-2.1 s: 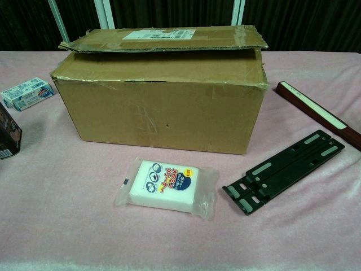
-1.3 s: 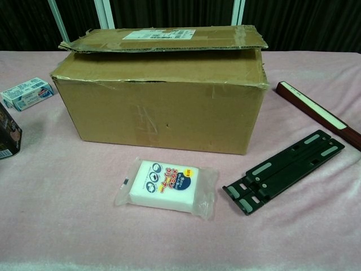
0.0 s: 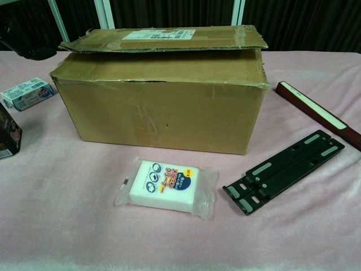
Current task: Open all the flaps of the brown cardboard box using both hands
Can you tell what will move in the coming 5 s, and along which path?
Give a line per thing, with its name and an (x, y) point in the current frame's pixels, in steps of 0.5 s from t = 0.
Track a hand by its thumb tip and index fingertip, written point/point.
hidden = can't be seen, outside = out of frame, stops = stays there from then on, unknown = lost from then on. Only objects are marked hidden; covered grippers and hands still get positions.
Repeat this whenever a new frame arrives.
brown cardboard box: (161, 89) (161, 89) (161, 80) (161, 82) (161, 89) (161, 89) (161, 89) (161, 89) (161, 89) (161, 88) (161, 84)
left robot hand: (55, 53)/(71, 3) (85, 57)/(107, 9) outside outside outside outside outside outside outside outside outside
right robot hand: outside outside outside outside outside outside outside outside outside (223, 19)/(213, 13) (215, 17)/(212, 11)

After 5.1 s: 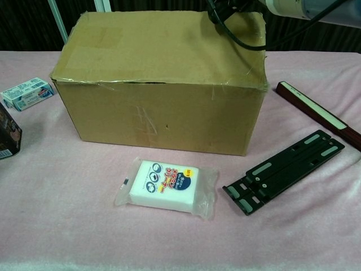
brown cardboard box: (161, 83) (161, 76) (160, 73) (158, 71) (157, 69) (159, 110) (159, 110) (159, 110) (159, 110) (159, 110) (155, 109)
left robot hand: outside outside outside outside outside outside outside outside (85, 28)/(125, 30) (142, 43)/(165, 62) (144, 40)/(152, 55)
right robot hand: (213, 17)/(212, 10) outside outside outside outside (157, 29)/(120, 29) (187, 11)/(168, 3) outside outside outside outside

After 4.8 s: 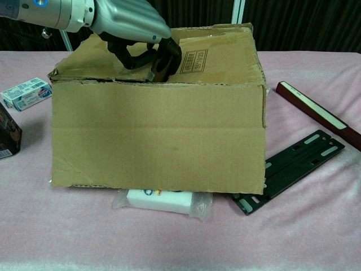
brown cardboard box: (159, 110) (150, 107) (147, 105) (144, 107) (143, 107) (143, 107) (143, 107) (143, 107) (143, 107) (144, 108) (149, 110)
left robot hand: (155, 53)/(170, 74) (129, 20)/(125, 27) outside outside outside outside outside outside outside outside outside
right robot hand: outside outside outside outside outside outside (265, 34)/(254, 18) (173, 45)/(154, 52) (140, 59)/(134, 74) (152, 51)/(155, 64) (157, 47)/(160, 59)

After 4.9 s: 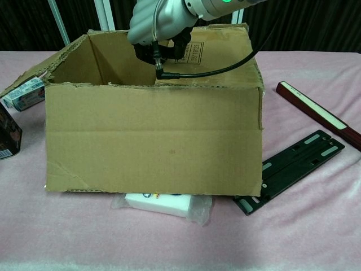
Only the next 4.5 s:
brown cardboard box: (149, 110) (150, 108) (152, 106) (155, 103) (159, 102) (159, 104) (161, 104) (165, 104) (167, 106) (164, 107)
right robot hand: (157, 50)/(160, 62) (156, 36)/(158, 49) (176, 8)/(172, 20) outside outside outside outside outside outside outside

